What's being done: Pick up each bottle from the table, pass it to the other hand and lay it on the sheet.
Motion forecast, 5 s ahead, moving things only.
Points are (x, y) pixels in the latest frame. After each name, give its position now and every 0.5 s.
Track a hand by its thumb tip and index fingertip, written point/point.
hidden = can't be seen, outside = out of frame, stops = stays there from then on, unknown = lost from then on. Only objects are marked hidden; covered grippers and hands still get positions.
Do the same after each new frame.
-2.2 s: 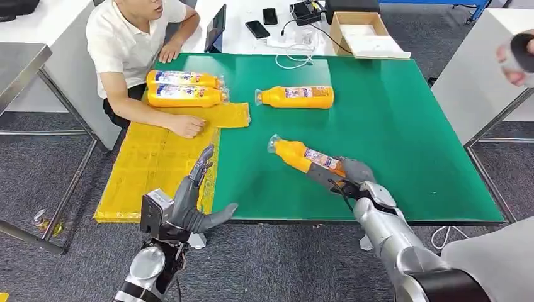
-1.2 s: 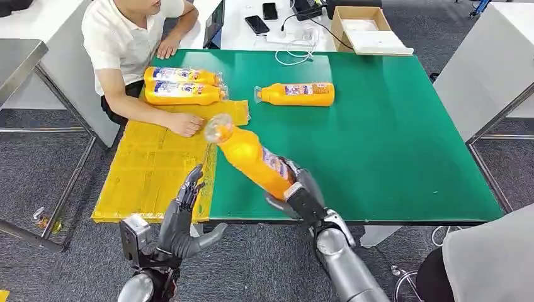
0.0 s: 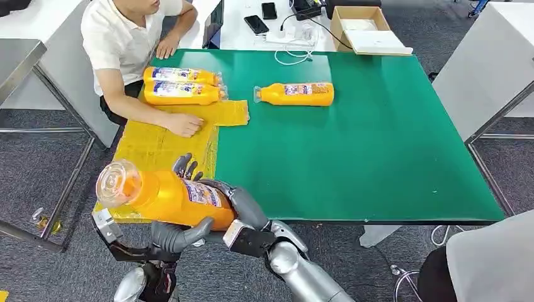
orange juice bottle: (167, 197) (178, 190) (189, 182) (188, 179) (182, 182) (182, 179) (184, 172) (186, 169) (187, 170) stops
white and black handheld controller: hidden hidden hidden hidden (522, 122) (497, 123) (455, 124) (473, 108) (494, 91) hidden hidden
left robot hand: (211, 219)/(189, 154) (211, 214)/(183, 161) (210, 208)/(176, 167) (204, 201)/(168, 168) (198, 199)/(163, 169) (199, 193)/(172, 165) (202, 181)/(187, 156) (203, 177)/(194, 152) (203, 181)/(196, 148) (192, 177)/(180, 138) (175, 167)/(150, 125)
right robot hand: (214, 225)/(200, 180) (214, 238)/(210, 186) (215, 251)/(220, 192) (246, 243)/(248, 187) (261, 239)/(270, 181) (252, 239)/(270, 177) (243, 235)/(263, 169) (237, 233)/(258, 167) (236, 234)/(256, 168) (240, 236)/(260, 171) (246, 238)/(267, 175)
seated person's hand, left in image: (204, 120)/(200, 128) (204, 120)/(200, 127) (204, 119)/(200, 127) (204, 119)/(200, 127) (204, 119)/(200, 127) (205, 120)/(200, 127) (205, 120)/(200, 127) (205, 120)/(200, 127) (206, 121)/(201, 128) (219, 112)/(219, 116) (241, 97)/(248, 94)
seated person's hand, right in image: (158, 51)/(159, 58) (156, 41)/(154, 48) (154, 31)/(149, 38) (154, 27)/(147, 33) (154, 27)/(148, 33) (155, 27)/(148, 34) (155, 27)/(148, 34) (155, 28)/(149, 35) (156, 28)/(149, 36) (157, 35)/(153, 43) (158, 47)/(158, 54)
operator's hand with red bracelet: outside outside outside outside (522, 77)/(490, 82) (493, 82)/(465, 88) (445, 91)/(422, 98) (482, 78)/(438, 88) (519, 54)/(448, 72) outside outside

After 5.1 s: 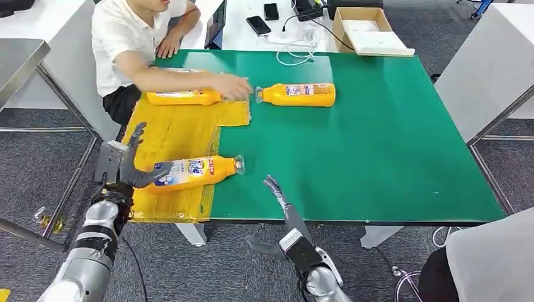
orange juice bottle: (190, 173) (190, 173) (189, 173) (181, 144) (176, 119) (173, 109) stops
orange juice bottle: (297, 94) (297, 130) (298, 166) (298, 175) (297, 173) (294, 169) (290, 167) (290, 168) (298, 166) stops
white and black handheld controller: hidden hidden (532, 33) (511, 41) (489, 50) (473, 65) (465, 78) (466, 89) (478, 89) (509, 71) hidden
left robot hand: (171, 165)/(144, 123) (187, 187)/(159, 136) (203, 209)/(173, 150) (223, 229)/(196, 164) (238, 228)/(216, 160) (261, 226)/(247, 156) (290, 227)/(281, 157) (295, 225)/(291, 154) (291, 212)/(275, 139) (287, 205)/(265, 132) (271, 203)/(245, 139)
right robot hand: (247, 239)/(268, 175) (268, 232)/(292, 174) (289, 225)/(316, 172) (330, 207)/(342, 164) (321, 194)/(336, 149) (307, 184)/(324, 142) (299, 181)/(315, 142) (296, 181)/(310, 148) (304, 180)/(315, 153) (309, 181)/(320, 155) (307, 186)/(319, 157)
seated person's hand, left in image: (245, 94)/(254, 90) (247, 118)/(248, 125) (248, 141)/(242, 160) (203, 137)/(200, 158) (184, 127)/(181, 143) (152, 148)/(146, 154) (159, 146)/(154, 153) stops
operator's hand with red bracelet: outside outside outside (508, 43)/(489, 37) (483, 52)/(471, 41) (465, 68)/(456, 54) (456, 82)/(451, 65) (456, 94)/(453, 78) (468, 92)/(467, 76) (508, 73)/(498, 63) outside

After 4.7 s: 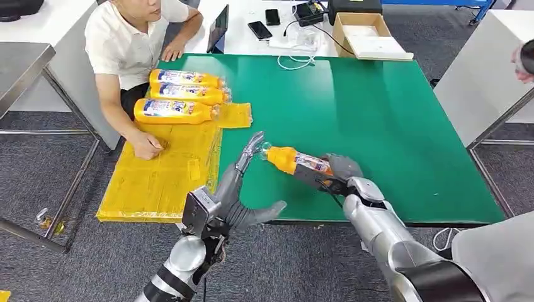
orange juice bottle: (304, 166) (295, 166) (287, 165) (242, 178) (189, 194) (177, 191) (172, 195) (174, 188) (171, 173) (186, 170) (191, 168)
white and black handheld controller: (526, 59) hidden hidden hidden hidden hidden hidden hidden hidden hidden (419, 129)
left robot hand: (286, 204)/(262, 132) (261, 202)/(234, 144) (235, 201)/(206, 155) (230, 206)/(207, 158) (229, 213)/(214, 159) (222, 209)/(209, 155) (215, 208)/(202, 173) (211, 202)/(191, 174) (202, 187)/(162, 165) (201, 181)/(177, 155) (198, 178)/(184, 150)
right robot hand: (310, 182)/(322, 155) (305, 188)/(317, 157) (300, 194)/(311, 160) (271, 207)/(270, 168) (237, 221)/(220, 178) (229, 219)/(211, 174) (217, 225)/(194, 175) (206, 249)/(200, 184) (220, 280)/(211, 217) (227, 271)/(213, 210) (230, 265)/(213, 204)
seated person's hand, left in image: (163, 148)/(157, 154) (161, 147)/(156, 154) (160, 147)/(155, 154) (159, 146)/(154, 154) (159, 146)/(154, 154) (159, 146)/(154, 154) (155, 146)/(150, 154) (140, 146)/(137, 154) (132, 148)/(128, 156) (114, 153)/(120, 162) (103, 157)/(115, 165)
operator's hand with red bracelet: (532, 60)/(514, 55) outside outside outside outside outside outside outside (513, 97)/(490, 120) (444, 100)/(422, 114) (411, 103)/(388, 111)

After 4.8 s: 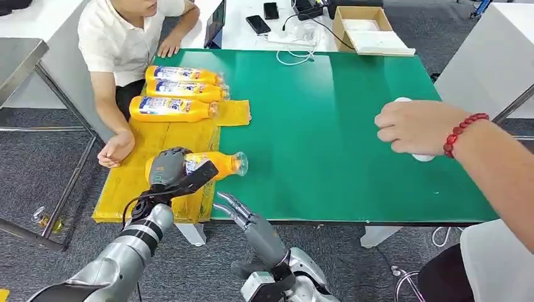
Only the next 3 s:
orange juice bottle: (194, 168) (186, 169) (184, 167) (189, 167) stops
white and black handheld controller: (413, 128) (428, 131) (464, 115) hidden hidden hidden hidden
left robot hand: (200, 177)/(186, 149) (194, 179)/(180, 151) (193, 181)/(180, 148) (195, 184)/(188, 144) (201, 183)/(188, 141) (208, 179)/(181, 138) (214, 176)/(175, 135)
right robot hand: (231, 266)/(214, 205) (228, 264)/(212, 203) (227, 263)/(213, 202) (228, 260)/(215, 201) (240, 256)/(232, 194) (259, 254)/(257, 184) (274, 252)/(278, 176)
seated person's hand, left in image: (103, 157)/(115, 165) (103, 157)/(115, 165) (105, 157)/(117, 165) (107, 156)/(120, 165) (114, 126)/(125, 134) (122, 76)/(130, 83) (129, 37)/(135, 43)
operator's hand with red bracelet: (402, 103)/(381, 110) (424, 104)/(397, 113) (473, 89)/(428, 102) (517, 79)/(479, 85) outside outside outside

